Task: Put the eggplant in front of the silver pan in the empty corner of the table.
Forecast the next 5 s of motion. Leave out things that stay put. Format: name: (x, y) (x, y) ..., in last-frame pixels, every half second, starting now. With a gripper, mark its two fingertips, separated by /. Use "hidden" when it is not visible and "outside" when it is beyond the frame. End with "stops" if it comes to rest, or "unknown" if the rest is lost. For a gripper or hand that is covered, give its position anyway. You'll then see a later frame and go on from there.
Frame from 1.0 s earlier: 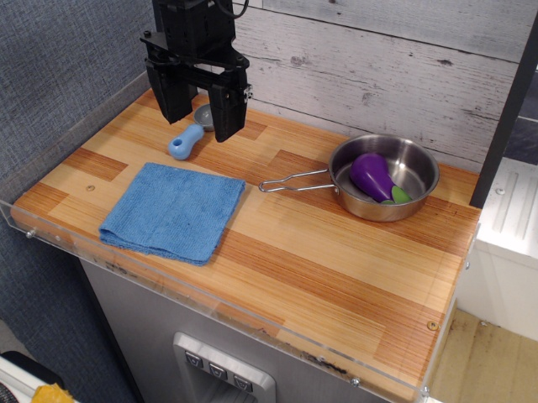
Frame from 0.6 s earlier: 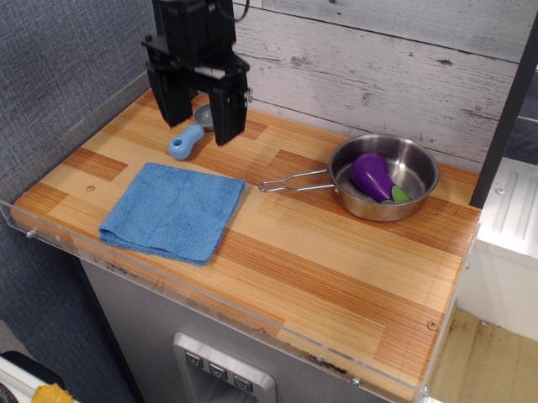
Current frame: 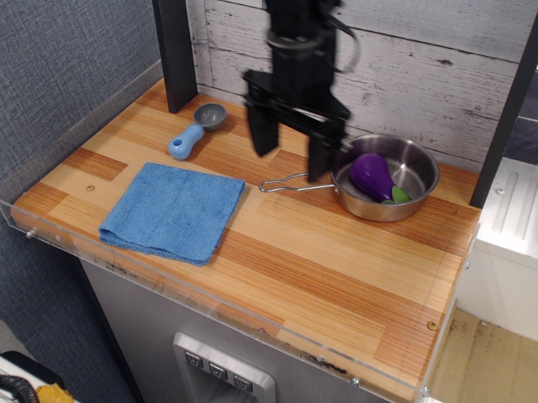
purple toy eggplant: (377, 179) (377, 179) (377, 179) (378, 179) (381, 179) (380, 179) (376, 177) (374, 167) (367, 120) (334, 168) (323, 215)
black robot gripper: (266, 154)/(316, 179) (321, 176)/(376, 199) (349, 180)/(404, 202) (356, 177)/(410, 200) (349, 186)/(404, 207) (350, 192)/(399, 209) (348, 193)/(385, 206) (340, 183)/(372, 196) (330, 135)/(362, 148) (298, 181)/(330, 198) (286, 227)/(318, 248)

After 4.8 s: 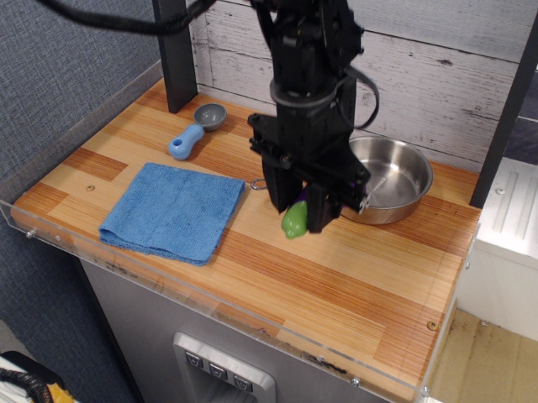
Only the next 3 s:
purple toy eggplant: (322, 197) (325, 241) (327, 276) (326, 285) stops
black robot gripper: (284, 211)/(317, 231) (288, 251)/(320, 274) (293, 283)/(321, 311) (282, 283)/(317, 318) (235, 221)/(277, 255) (185, 157)/(234, 187) (169, 150)/(221, 173)

